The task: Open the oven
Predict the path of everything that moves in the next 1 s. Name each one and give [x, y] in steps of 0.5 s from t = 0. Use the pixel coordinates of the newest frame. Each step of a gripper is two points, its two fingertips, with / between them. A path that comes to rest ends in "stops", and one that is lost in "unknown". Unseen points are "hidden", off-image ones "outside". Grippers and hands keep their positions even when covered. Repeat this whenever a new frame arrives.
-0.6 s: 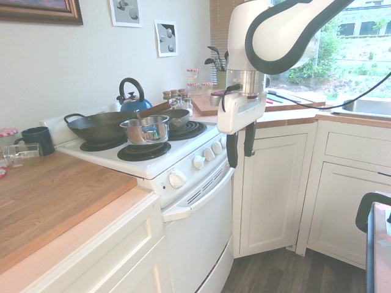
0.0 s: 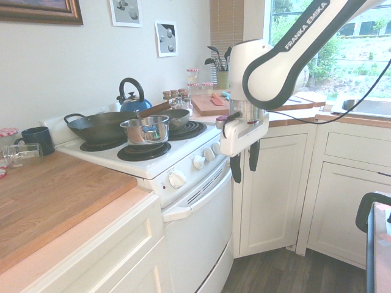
white robot gripper with black fingers: [238, 183]/[253, 170] [210, 193]/[225, 183] [205, 196]/[218, 185]

